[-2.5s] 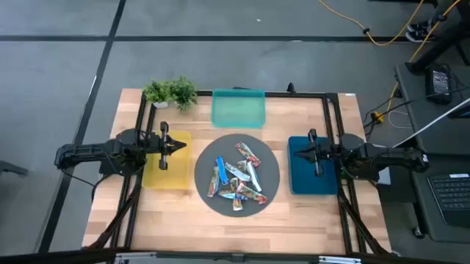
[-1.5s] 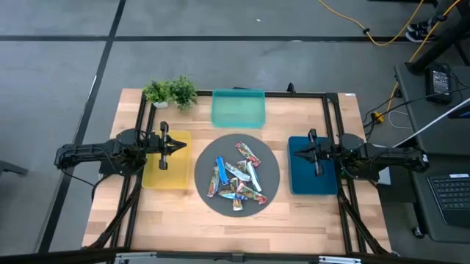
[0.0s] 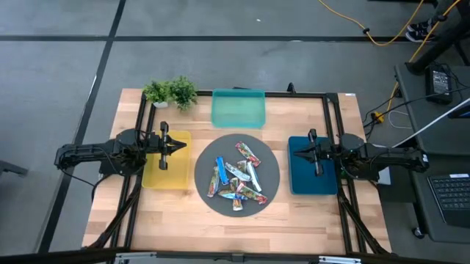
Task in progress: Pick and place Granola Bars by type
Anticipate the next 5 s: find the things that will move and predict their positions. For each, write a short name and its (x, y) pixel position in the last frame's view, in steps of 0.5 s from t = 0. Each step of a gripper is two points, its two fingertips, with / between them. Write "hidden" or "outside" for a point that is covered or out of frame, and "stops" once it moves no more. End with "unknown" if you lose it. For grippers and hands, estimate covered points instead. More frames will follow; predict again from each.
robot's left gripper: (187, 145)/(187, 145) (187, 145)/(187, 145) (187, 145)/(187, 145) (187, 145)/(187, 145) (187, 145)/(187, 145) (187, 144)/(187, 144) (186, 142)/(186, 142) (182, 133)/(182, 133) (206, 132)/(206, 132) (214, 163)/(214, 163) (212, 173)/(213, 176)
robot's right gripper: (293, 154)/(292, 152) (293, 154)/(292, 152) (293, 154)/(292, 152) (293, 154)/(292, 152) (293, 154)/(292, 152) (292, 149)/(292, 148) (297, 137)/(297, 136) (301, 132)/(301, 131) (298, 123)/(298, 122) (292, 120)/(292, 119) (293, 117)/(293, 116)

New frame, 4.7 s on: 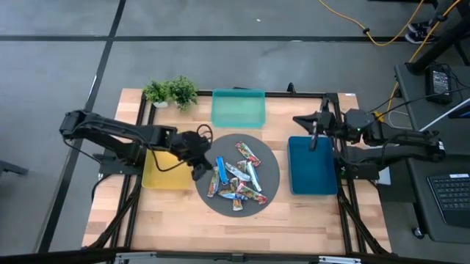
granola bar in colourful silver-edged wrapper: (214, 182) (214, 182) (214, 182) (214, 182) (214, 182) (214, 181) (214, 180) (214, 172) (194, 161) (174, 150) (173, 147)
robot's left gripper: (213, 169)/(213, 169) (212, 172)/(214, 178) (211, 169)/(216, 178) (214, 171)/(219, 180) (214, 172)/(219, 180) (215, 175)/(217, 178) (217, 176)/(217, 177) (218, 167)/(219, 167) (196, 154)/(196, 155) (175, 141)/(176, 142) (174, 138)/(175, 139)

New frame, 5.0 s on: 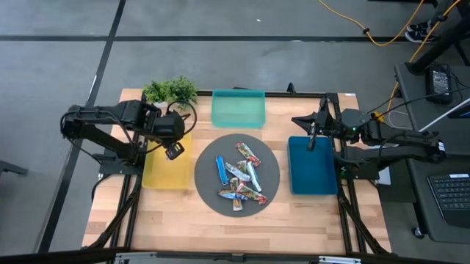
granola bar in colourful silver-edged wrapper: (173, 147) (170, 153) (173, 159) (174, 162) (173, 164) (175, 162) stops
robot's left gripper: (174, 138)/(175, 139) (165, 145)/(166, 145) (175, 153)/(175, 154) (176, 157)/(176, 158) (173, 159)/(174, 160) (174, 159)/(175, 160) (178, 157)/(179, 158) (177, 154)/(179, 157) (179, 149)/(181, 153) (203, 140)/(204, 144) (206, 129)/(207, 134)
robot's right gripper: (291, 120)/(292, 118) (291, 120)/(292, 118) (290, 120)/(291, 119) (288, 123)/(288, 122) (288, 123)/(288, 122) (288, 123)/(288, 122) (288, 123)/(288, 122) (288, 123)/(288, 122) (288, 123)/(288, 122) (288, 123)/(288, 122) (284, 128)/(284, 127)

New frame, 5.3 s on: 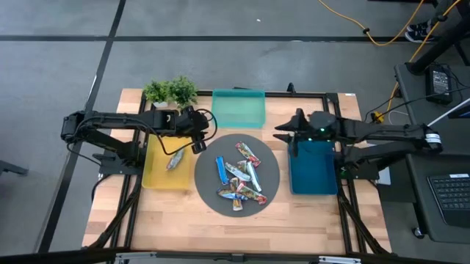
granola bar in red-ended wrapper: (248, 154) (248, 154) (248, 154) (248, 154) (248, 154) (247, 154) (247, 154) (248, 147) (246, 144) (247, 146) (251, 150)
granola bar in silver wrapper: (253, 176) (253, 176) (253, 176) (253, 176) (253, 176) (254, 175) (254, 175) (253, 169) stops
robot's right gripper: (272, 135)/(274, 128) (256, 136)/(261, 125) (251, 146)/(257, 138) (252, 153)/(258, 145) (251, 160)/(256, 151) (252, 161)/(256, 155) (253, 160)/(254, 157) (253, 150)/(253, 149) stops

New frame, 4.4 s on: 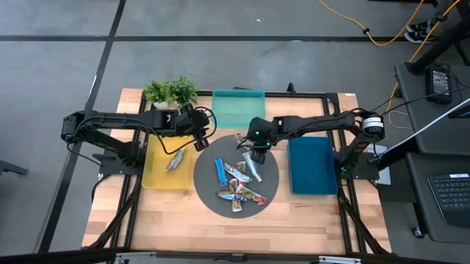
granola bar in red-ended wrapper: (246, 145) (251, 150) (251, 151) (251, 151) (251, 150) (252, 138) (251, 123) (246, 121) (243, 119) stops
robot's left gripper: (207, 124)/(208, 128) (207, 124)/(208, 128) (207, 124)/(209, 128) (208, 125)/(209, 128) (208, 124)/(209, 128) (208, 124)/(210, 128) (222, 120)/(224, 125) (230, 113)/(233, 123) (232, 108)/(236, 120) (238, 107)/(241, 117) (239, 110)/(240, 112)
robot's right gripper: (253, 151)/(253, 149) (252, 153)/(254, 149) (253, 156)/(255, 152) (254, 156)/(255, 153) (255, 154)/(255, 154) (253, 141)/(253, 140) (252, 125)/(252, 125) (247, 124)/(247, 124) (243, 121)/(243, 120) stops

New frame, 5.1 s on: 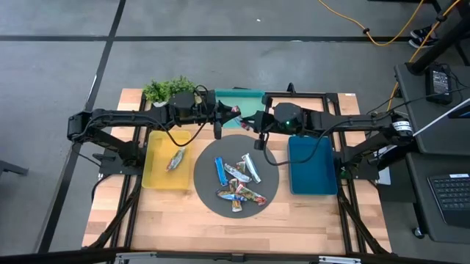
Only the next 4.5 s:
granola bar in red-ended wrapper: (241, 118) (240, 117) (222, 116) (190, 120) (173, 132) (171, 145) (171, 154) (172, 157) (173, 154) (173, 151)
robot's left gripper: (239, 111)/(240, 112) (239, 111)/(240, 111) (226, 107)/(226, 107) (189, 115)/(189, 116) (181, 121)/(182, 121) (177, 128)/(178, 128) (176, 139)/(177, 139) (175, 146)/(180, 149) (176, 141)/(183, 146) (173, 135)/(180, 140)
robot's right gripper: (241, 122)/(241, 120) (244, 120)/(247, 110) (263, 110)/(268, 99) stops

